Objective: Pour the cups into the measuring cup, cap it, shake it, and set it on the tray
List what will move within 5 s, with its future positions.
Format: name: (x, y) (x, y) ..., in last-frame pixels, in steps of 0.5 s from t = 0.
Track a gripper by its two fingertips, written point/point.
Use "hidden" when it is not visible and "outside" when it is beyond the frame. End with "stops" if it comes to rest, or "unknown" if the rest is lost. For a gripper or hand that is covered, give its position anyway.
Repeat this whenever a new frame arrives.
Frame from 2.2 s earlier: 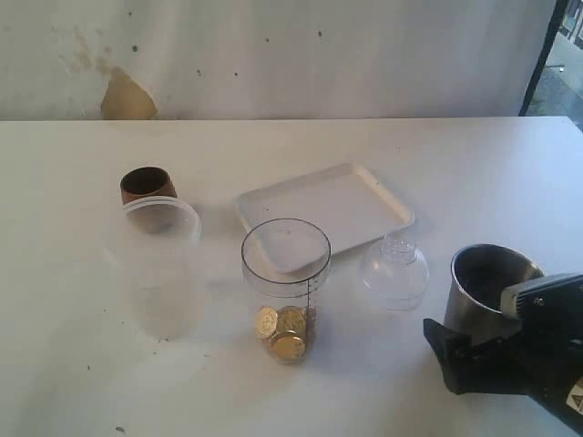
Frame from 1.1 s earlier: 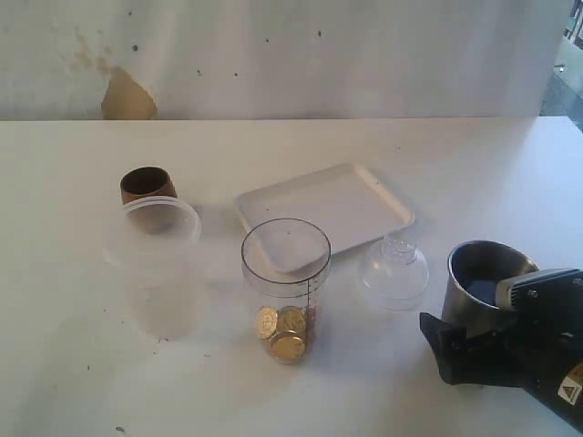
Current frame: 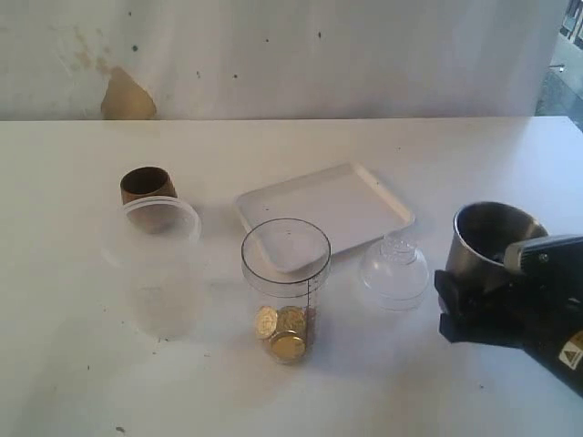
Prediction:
steel cup: (491, 265) (426, 217) (361, 169) (337, 155) (330, 151) (350, 152) (347, 158) (337, 167) (329, 174) (321, 181) (312, 188)
robot's right gripper: (435, 273)/(490, 261) (380, 177)/(432, 159) (321, 182)/(365, 159) (307, 189)/(346, 152) (305, 192)/(340, 149) (336, 189)/(370, 145) (329, 199)/(357, 150) (324, 205)/(344, 149) (315, 211)/(325, 151) (315, 212)/(320, 151) (314, 210)/(316, 149)

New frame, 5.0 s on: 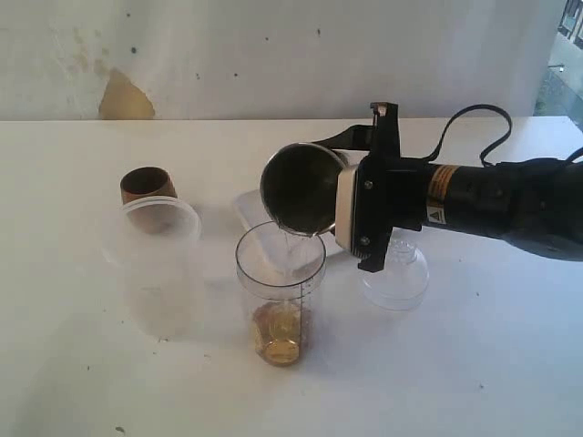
steel cup: (312, 188) (311, 188) (310, 188) (316, 172) (325, 150) (333, 129) (409, 118) (456, 126) (461, 162) (463, 180) (463, 185)
robot's right gripper: (314, 210)/(316, 149) (312, 207)/(313, 146) (310, 204)/(309, 142) (311, 202)/(306, 142) (306, 195)/(310, 133) (301, 168)/(338, 123) (377, 136)/(423, 122) (427, 137)/(475, 132) (432, 185)/(476, 178) (430, 196)/(473, 186) (432, 201)/(475, 192)

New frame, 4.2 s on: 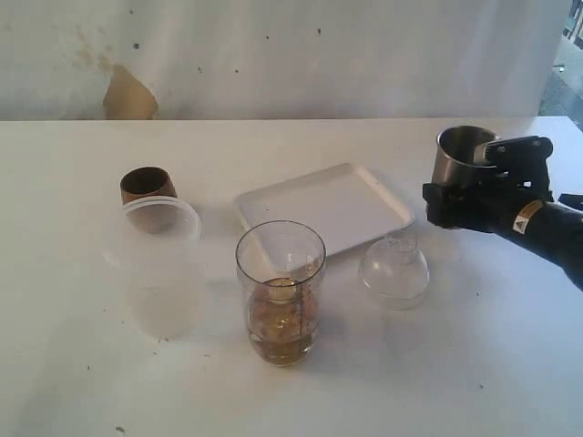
steel cup: (464, 177) (463, 182) (462, 187) (463, 186) (465, 175) (470, 174) (462, 195) stops
robot's right gripper: (430, 190)/(474, 180) (430, 197)/(474, 187) (427, 200)/(479, 189) (437, 180)/(494, 166) (430, 167)/(487, 150) (440, 151)/(502, 132) (431, 175)/(488, 163) (428, 176)/(491, 159) (429, 161)/(495, 143) (400, 145)/(463, 128) (375, 211)/(424, 195)

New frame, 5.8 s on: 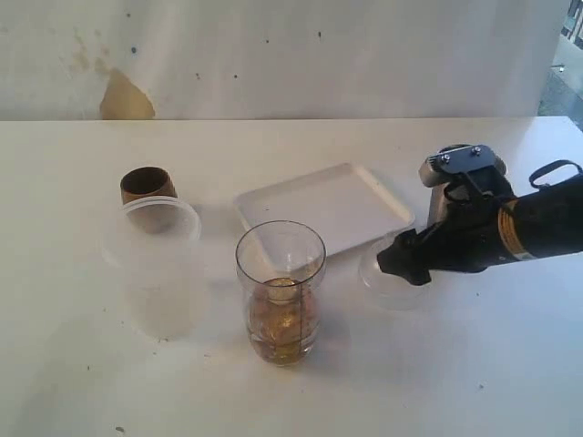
clear dome lid: (394, 271) (389, 264) (381, 232) (358, 193) (327, 204) (308, 212) (293, 219) (282, 235) stops
robot's right gripper: (384, 260)/(436, 239) (375, 260)/(425, 239) (372, 247)/(395, 235) (367, 136)/(397, 128) (345, 192)/(372, 180) (305, 188)/(337, 168) (298, 198)/(329, 180) (284, 209)/(315, 189) (284, 215)/(315, 197) (278, 221)/(312, 199) (260, 208)/(312, 175)

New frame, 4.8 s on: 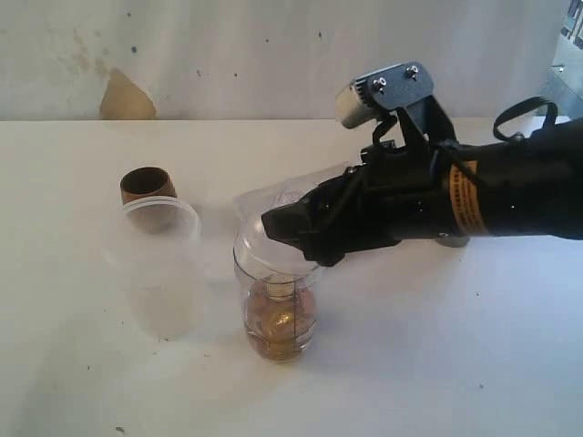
robot's right gripper: (264, 227)/(315, 195) (286, 182)/(293, 177) (357, 18)/(358, 18) (533, 37)/(533, 37) (391, 139)/(391, 139) (304, 168)/(305, 168) (273, 183)/(273, 183) (273, 199)/(273, 199) (277, 212)/(277, 212) (277, 217)/(277, 217) (273, 211)/(276, 209)

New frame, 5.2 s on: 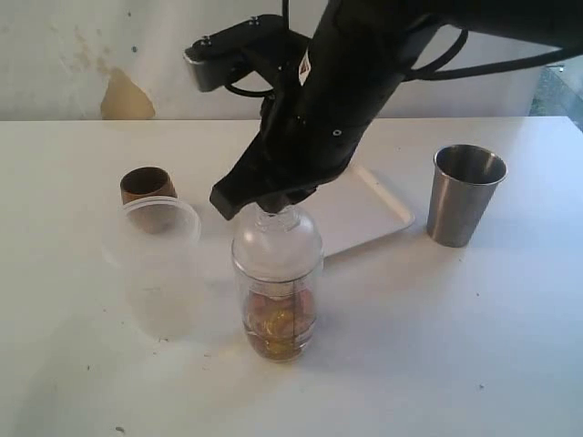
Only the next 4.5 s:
clear dome lid: (277, 240) (277, 240) (277, 240) (277, 240) (277, 240) (275, 239) (274, 235) (276, 228) (273, 147) (309, 89)
clear measuring cup: (279, 291) (279, 291) (279, 291) (279, 291) (278, 291) (277, 291) (275, 288) (277, 283) (273, 209) (309, 160)
robot's right gripper: (269, 206)/(282, 196) (238, 135)/(291, 99) (240, 244)/(320, 180) (260, 313)/(335, 255) (248, 315)/(318, 261) (229, 301)/(299, 254) (225, 293)/(296, 246) (234, 286)/(293, 250) (223, 235)/(288, 198) (305, 127)/(375, 100)

